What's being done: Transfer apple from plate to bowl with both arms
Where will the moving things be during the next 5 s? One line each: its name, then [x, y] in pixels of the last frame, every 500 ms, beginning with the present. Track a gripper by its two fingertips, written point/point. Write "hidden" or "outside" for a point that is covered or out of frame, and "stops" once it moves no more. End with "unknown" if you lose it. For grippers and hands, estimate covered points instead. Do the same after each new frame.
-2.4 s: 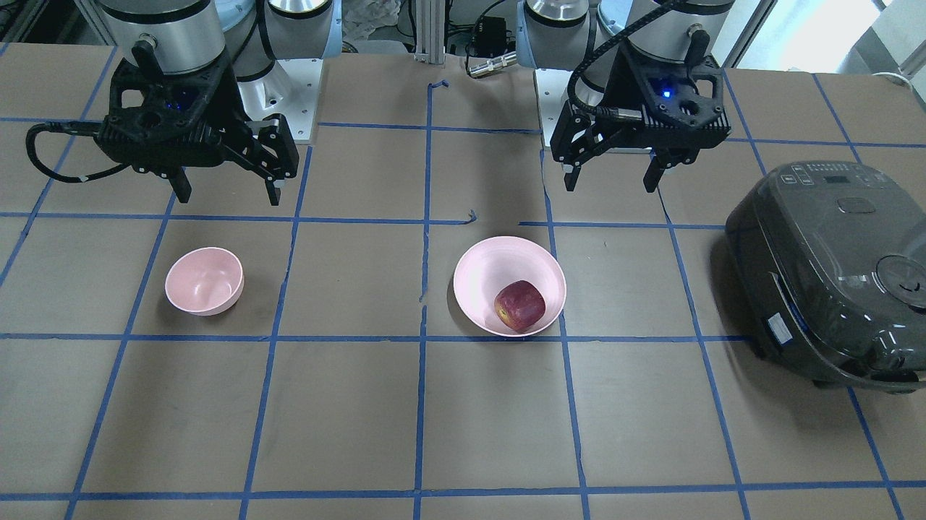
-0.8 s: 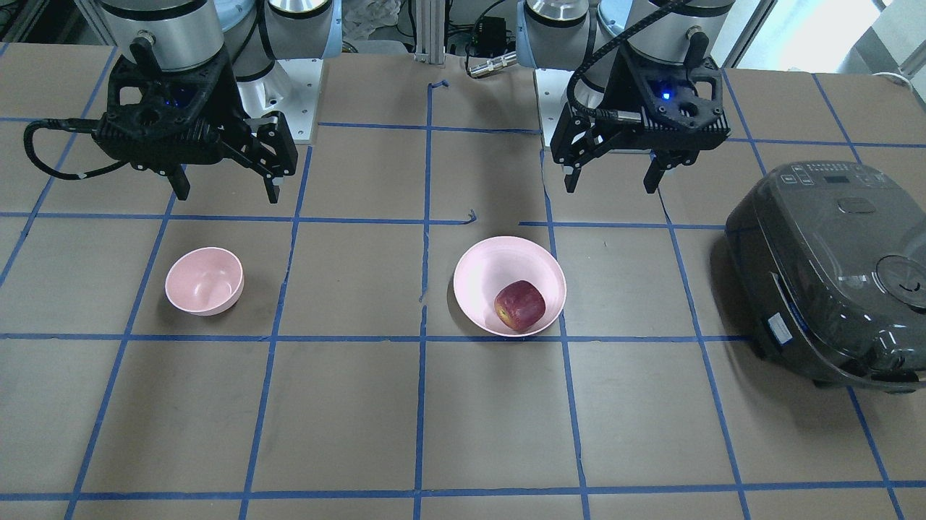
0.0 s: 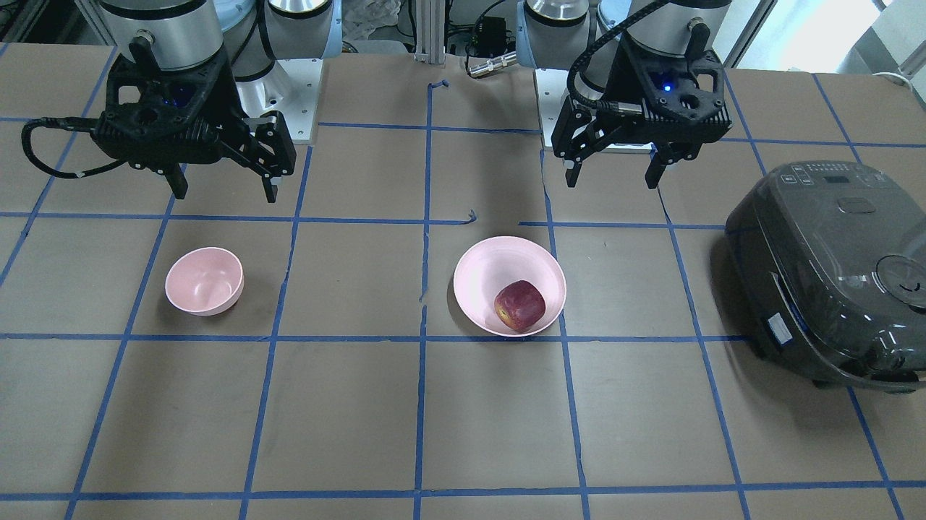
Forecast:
robot's left gripper: [646, 184]/[573, 184] [649, 183]/[576, 183] [646, 185]/[573, 184] [636, 196]/[566, 196] [605, 264]/[546, 270] [569, 286]/[525, 308] [537, 291]/[499, 317] [532, 296]/[495, 322] [525, 303]/[497, 321] [527, 307]/[494, 323] [527, 309]/[488, 317]
robot's right gripper: [271, 197]/[188, 194] [269, 197]/[186, 194] [269, 197]/[186, 194] [266, 199]/[183, 195] [193, 211]/[107, 209] [134, 232]/[58, 232] [163, 265]/[101, 266] [193, 280]/[143, 282] [198, 282]/[166, 283] [182, 285]/[179, 285] [188, 292]/[185, 292]

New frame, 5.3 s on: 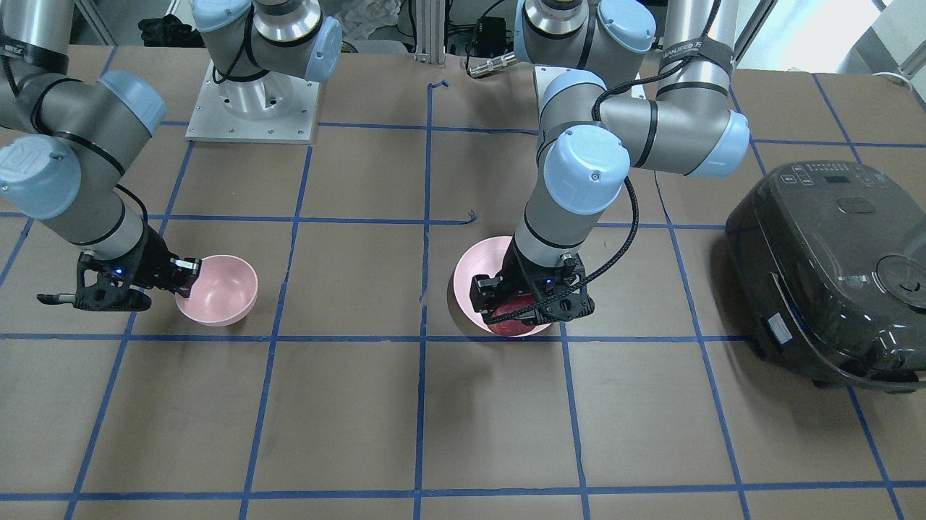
red apple: [512, 313] [503, 313] [494, 313] [452, 307] [398, 296] [344, 286] [338, 293] stops
small pink bowl: [217, 290] [273, 289] [329, 288] [342, 287] stops
robot's left gripper: [524, 310]/[484, 316] [523, 314]/[481, 318] [513, 313]/[472, 316] [478, 301]/[436, 303] [408, 287]/[366, 285] [366, 287]/[323, 284] [355, 292]/[315, 290] [361, 292]/[318, 289] [389, 299]/[334, 290] [540, 289]/[480, 287] [648, 190]/[579, 194]
robot's right gripper: [230, 293]/[227, 293] [302, 287]/[299, 287] [319, 284]/[309, 283] [291, 295]/[244, 288] [230, 269]/[160, 260] [217, 207]/[134, 197] [225, 200]/[141, 192] stops

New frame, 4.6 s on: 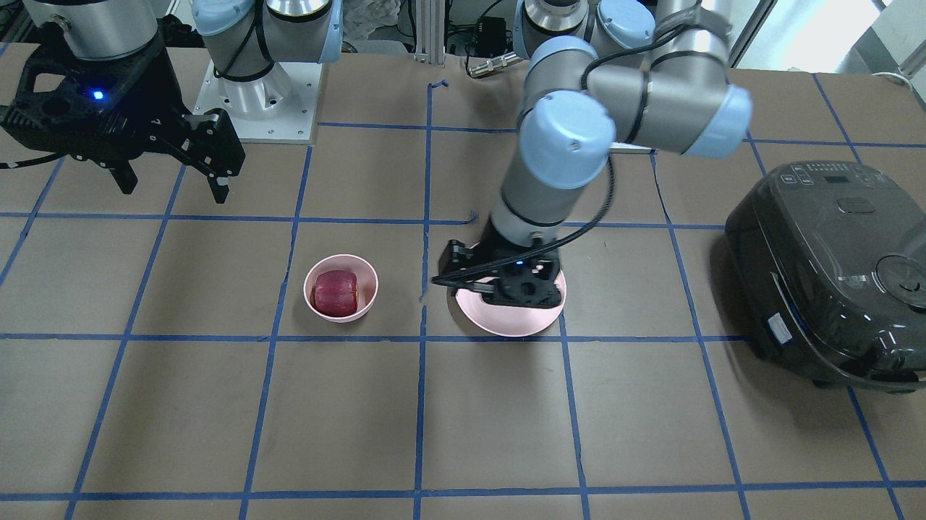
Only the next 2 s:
robot's left gripper: [563, 281]/[501, 280] [657, 175]/[586, 180] [663, 158]/[592, 163] [675, 158]/[604, 164] [730, 110]/[657, 119]

